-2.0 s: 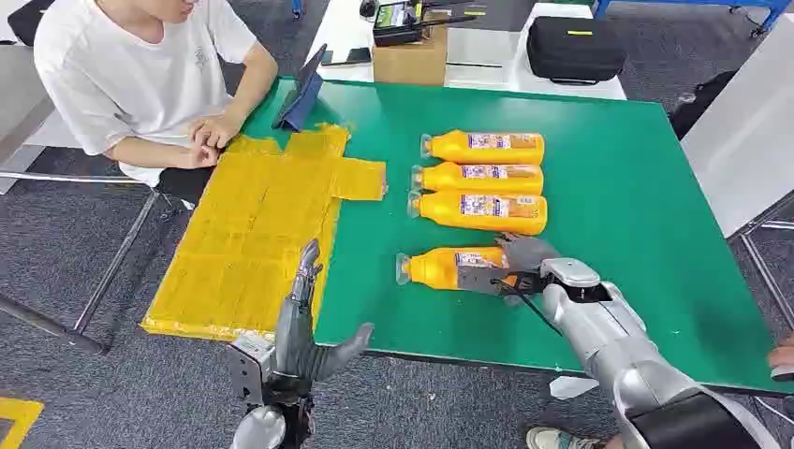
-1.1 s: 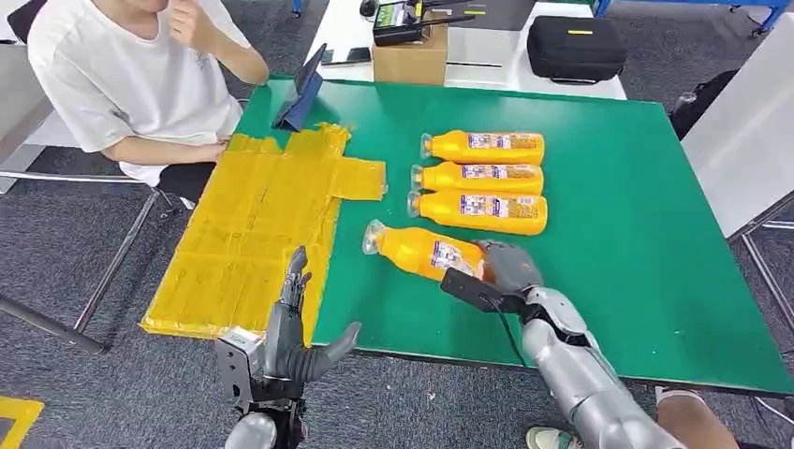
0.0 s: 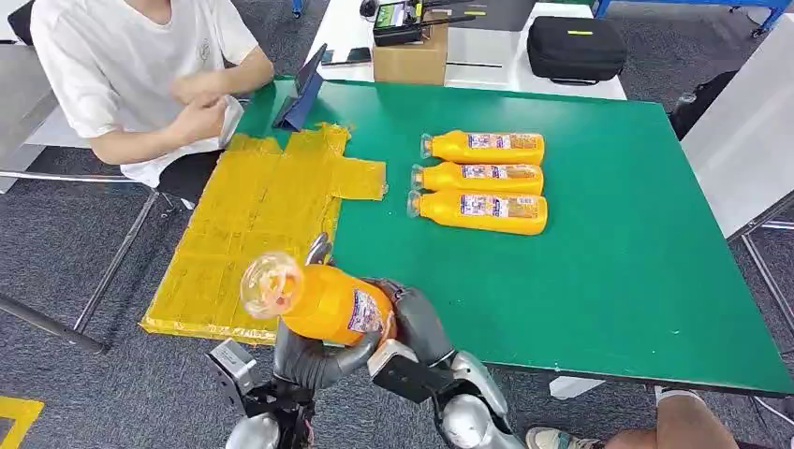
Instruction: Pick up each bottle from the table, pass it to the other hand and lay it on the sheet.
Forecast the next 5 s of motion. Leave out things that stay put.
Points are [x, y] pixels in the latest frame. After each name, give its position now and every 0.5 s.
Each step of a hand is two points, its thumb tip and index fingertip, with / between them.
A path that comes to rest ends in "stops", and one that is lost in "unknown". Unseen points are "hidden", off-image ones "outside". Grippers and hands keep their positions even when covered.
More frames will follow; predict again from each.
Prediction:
orange juice bottle: [324, 304] [321, 305] [326, 313] [339, 325] [350, 326] [320, 291] [290, 255] [270, 231] [286, 253] [289, 264] [299, 254]
orange juice bottle: [479, 211] [479, 211] [489, 217] [491, 267] [486, 293] stops
left robot hand: [376, 334]/[324, 234] [367, 325]/[308, 222] [357, 334]/[329, 238] [365, 350]/[330, 283] [362, 334]/[337, 277] [341, 305]/[322, 246] [319, 276]/[307, 215] [304, 257]/[300, 197] [316, 277]/[320, 227] [324, 293]/[327, 241] [337, 280]/[329, 222]
right robot hand: [367, 346]/[368, 282] [360, 349]/[360, 287] [362, 356]/[362, 291] [361, 382]/[365, 267] [371, 362]/[408, 227] [429, 381]/[468, 225] [487, 400]/[527, 223] [533, 414]/[568, 219] [530, 406]/[541, 210] [530, 386]/[535, 206] [538, 362]/[539, 194]
human hand on the left: [213, 98]/[227, 103] [444, 139]/[465, 165] [486, 181]/[507, 210] [491, 233]/[511, 258] [489, 257]/[510, 285] [385, 200]/[403, 222] [281, 143]/[295, 158] [199, 101]/[212, 108] [208, 117]/[219, 116] [212, 126]/[223, 130] [234, 155]/[244, 168]
human hand on the right: [177, 84]/[175, 97] [190, 155]/[190, 169] [187, 150]/[187, 162] [184, 145]/[181, 155] [179, 138]/[176, 150] [186, 143]/[185, 158] [194, 148]/[194, 165] [200, 153]/[200, 172] [198, 156]/[198, 175] [199, 156]/[200, 174] [207, 154]/[206, 172]

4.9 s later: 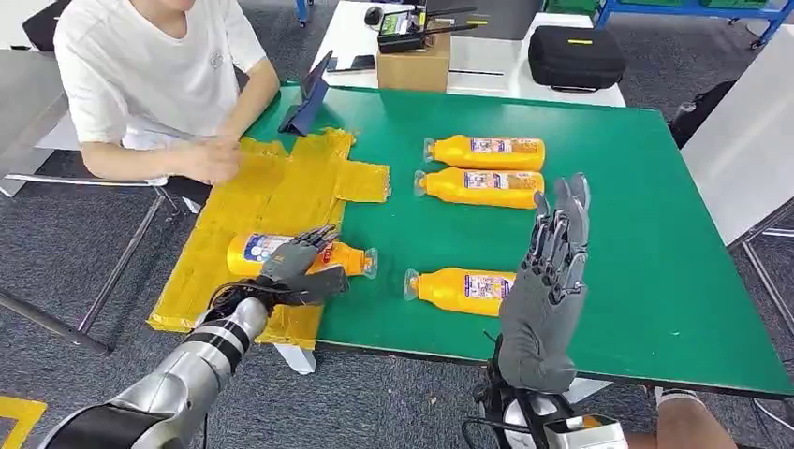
orange juice bottle: [300, 258] [294, 239] [274, 171] [269, 155] stops
orange juice bottle: [485, 293] [485, 293] [485, 293] [485, 293] [485, 293] [485, 293] [484, 293] [480, 274] [479, 264] [451, 254] [449, 239]
orange juice bottle: [480, 187] [480, 185] [480, 184] [480, 184] [480, 184] [480, 184] [480, 184] [477, 185] [473, 186] [450, 178] [456, 226]
orange juice bottle: [485, 153] [485, 151] [486, 149] [486, 149] [486, 149] [486, 149] [486, 149] [483, 150] [477, 151] [450, 144] [444, 143]
left robot hand: [337, 283]/[334, 228] [334, 268]/[311, 198] [271, 224]/[194, 167] [243, 224]/[139, 165] [243, 233]/[138, 171] [256, 235]/[161, 169] [268, 234]/[181, 165] [278, 231]/[196, 161] [280, 229]/[197, 159] [319, 262]/[252, 184] [364, 309]/[313, 212]
right robot hand: [546, 370]/[540, 196] [507, 332]/[537, 188] [442, 320]/[479, 237] [458, 334]/[483, 260] [475, 332]/[500, 265] [492, 327]/[515, 263] [496, 320]/[514, 257] [501, 309]/[501, 254] [505, 302]/[504, 251] [465, 297]/[483, 244] [452, 285]/[483, 227]
human hand on the left: [231, 144]/[241, 156] [248, 198]/[258, 213] [237, 152]/[241, 175] [208, 109]/[216, 120] [206, 112]/[218, 115] [204, 112]/[216, 115] [195, 100]/[208, 105] [389, 96]/[401, 117] [445, 142]/[466, 165] [430, 144]/[449, 168] [427, 184]/[445, 208]
human hand on the right: [207, 153]/[206, 171] [204, 158]/[204, 175] [204, 153]/[202, 172] [204, 153]/[201, 173] [203, 154]/[201, 174] [203, 154]/[201, 174] [198, 151]/[197, 170] [379, 106]/[398, 119] [426, 130]/[460, 133] [409, 134]/[441, 133] [404, 142]/[436, 131]

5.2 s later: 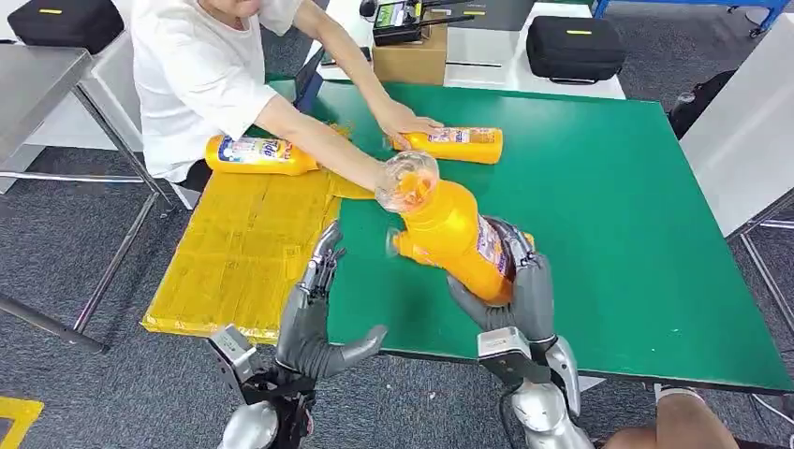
orange juice bottle: [452, 232] [352, 287] [342, 288] [333, 290] [329, 269] [306, 264] [283, 260] [280, 258] [284, 258] [278, 243] [269, 217]
orange juice bottle: [462, 251] [462, 290] stops
left robot hand: [382, 329]/[336, 223] [381, 337]/[350, 218] [375, 328]/[344, 234] [370, 319]/[339, 249] [365, 284]/[341, 233] [338, 284]/[321, 233] [312, 283]/[300, 232] [301, 285]/[300, 225] [318, 283]/[314, 216] [310, 270]/[285, 199] [278, 254]/[230, 176]
right robot hand: [450, 279]/[486, 220] [378, 332]/[387, 254] [365, 344]/[377, 254] [351, 356]/[367, 254] [377, 385]/[413, 263] [435, 379]/[471, 244] [492, 374]/[529, 226] [520, 353]/[551, 212] [526, 328]/[554, 206] [520, 320]/[547, 216] [508, 321]/[531, 236]
human hand on the left: [428, 205]/[447, 229] [444, 252]/[469, 273] [448, 229]/[472, 249] [452, 207]/[475, 226] [198, 60]/[206, 78] [200, 91]/[208, 104] [202, 122]/[210, 130] [208, 108]/[220, 114] [225, 157]/[221, 179] [225, 181]/[214, 208] [211, 147]/[208, 167]
human hand on the right: [404, 146]/[437, 131] [408, 148]/[438, 131] [408, 148]/[439, 131] [408, 148]/[439, 131] [398, 125]/[437, 109] [304, 137]/[327, 133] [210, 149]/[218, 157] [175, 155]/[176, 168] stops

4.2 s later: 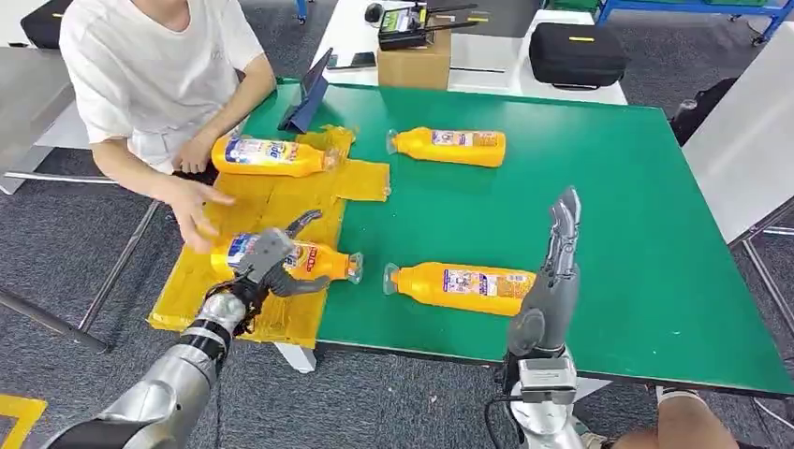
orange juice bottle: [284, 258] [275, 232] [265, 207] [256, 181] stops
orange juice bottle: [462, 287] [462, 287] [462, 287] [462, 287] [458, 280] [455, 273] [452, 267] [442, 268] [478, 230] [404, 264] [342, 308]
left robot hand: [329, 280]/[319, 213] [297, 264]/[263, 190] [266, 247]/[207, 167] [234, 231]/[151, 144] [242, 230]/[161, 142] [249, 229]/[171, 141] [257, 228]/[181, 139] [264, 232]/[184, 146] [309, 266]/[240, 175] [363, 317]/[317, 204] [393, 349]/[365, 217]
right robot hand: [527, 320]/[557, 205] [515, 321]/[541, 224] [503, 322]/[525, 244] [491, 322]/[509, 263] [494, 313]/[503, 258] [496, 304]/[498, 252] [499, 295]/[493, 247] [486, 309]/[484, 259] [493, 282]/[526, 233] [443, 309]/[466, 242] [401, 341]/[404, 259]
human hand on the left: [233, 201]/[217, 233] [219, 167]/[211, 192] [205, 134]/[206, 150] [191, 100]/[200, 109] [192, 114]/[201, 122] [193, 128]/[203, 136] [193, 141]/[205, 149] [193, 141]/[205, 149] [195, 136]/[207, 142] stops
second person's hand: outside outside outside [790, 361]/[778, 346] [789, 366]/[775, 351] [788, 371]/[772, 356] [787, 376]/[769, 361] outside outside outside outside

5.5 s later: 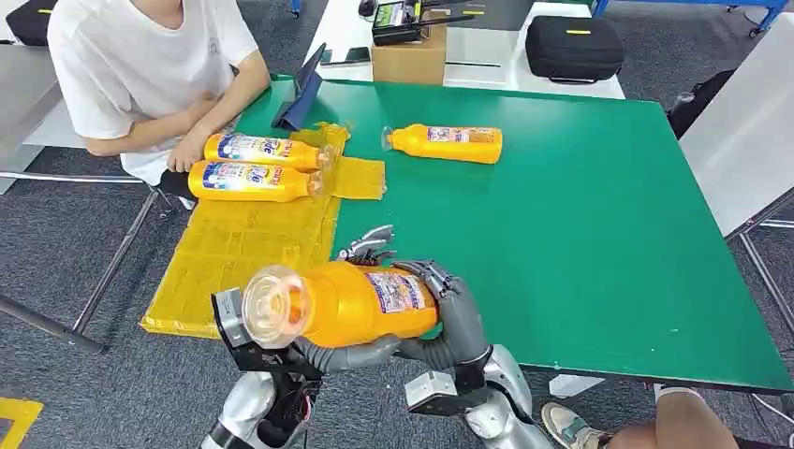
orange juice bottle: [342, 304] [340, 287] [316, 245] [296, 232] [285, 258] [289, 256] [284, 249] [265, 233] [246, 217] stops
orange juice bottle: [443, 143] [443, 143] [444, 144] [447, 174] [451, 239] [450, 266] [449, 283] stops
left robot hand: [397, 340]/[390, 228] [385, 324]/[362, 249] [346, 278]/[314, 214] [316, 261]/[289, 205] [306, 283]/[299, 230] [318, 289]/[320, 225] [304, 279]/[288, 210] [252, 244]/[178, 181] [200, 210]/[67, 151] [213, 216]/[87, 153] [227, 223]/[107, 155]
right robot hand: [395, 346]/[396, 263] [368, 356]/[397, 258] [406, 370]/[428, 253] [435, 376]/[452, 248] [449, 371]/[462, 244] [456, 366]/[462, 239] [460, 357]/[464, 238] [458, 341]/[470, 243] [457, 325]/[476, 248] [465, 316]/[485, 249] [474, 308]/[494, 249]
human hand on the left: [207, 97]/[218, 103] [328, 58]/[346, 68] [400, 96]/[419, 108] [449, 148]/[468, 163] [457, 207]/[477, 229] [450, 213]/[471, 239] [408, 213]/[425, 239] [311, 203]/[322, 224] [213, 192]/[218, 208] [213, 142]/[222, 151] [213, 92]/[226, 93]
human hand on the right: [171, 158]/[171, 171] [169, 153]/[171, 164] [172, 152]/[174, 163] [177, 152]/[177, 164] [183, 154]/[182, 166] [187, 155]/[186, 168] [187, 156]/[186, 169] [181, 157]/[178, 170] stops

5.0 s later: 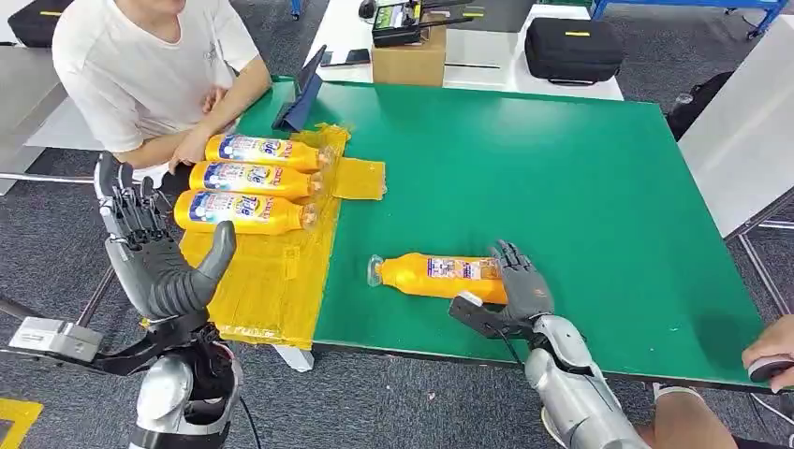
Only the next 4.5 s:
orange juice bottle: [447, 278] [444, 276] [441, 274] [440, 258] [439, 234] [371, 269] [303, 304] [286, 303] [304, 280] [322, 256]
left robot hand: [227, 223]/[107, 155] [251, 241]/[148, 164] [275, 259]/[189, 174] [319, 295]/[254, 201] [378, 341]/[335, 239] [364, 346]/[336, 252] [349, 350]/[337, 265] [336, 335]/[332, 260] [323, 308]/[323, 242] [310, 280]/[314, 224]
right robot hand: [474, 308]/[494, 249] [472, 312]/[489, 258] [470, 316]/[483, 267] [464, 310]/[487, 256] [455, 296]/[496, 231] [409, 327]/[438, 253] [363, 358]/[380, 275] [374, 370]/[388, 274] [423, 369]/[440, 256] [472, 367]/[491, 239]
human hand on the left: [213, 92]/[226, 93] [208, 109]/[221, 111] [203, 127]/[215, 129] [201, 133]/[213, 136] [201, 131]/[213, 135] [201, 131]/[213, 135] [201, 131]/[213, 135] [199, 121]/[213, 124] [197, 103]/[212, 106] [194, 85]/[211, 88]

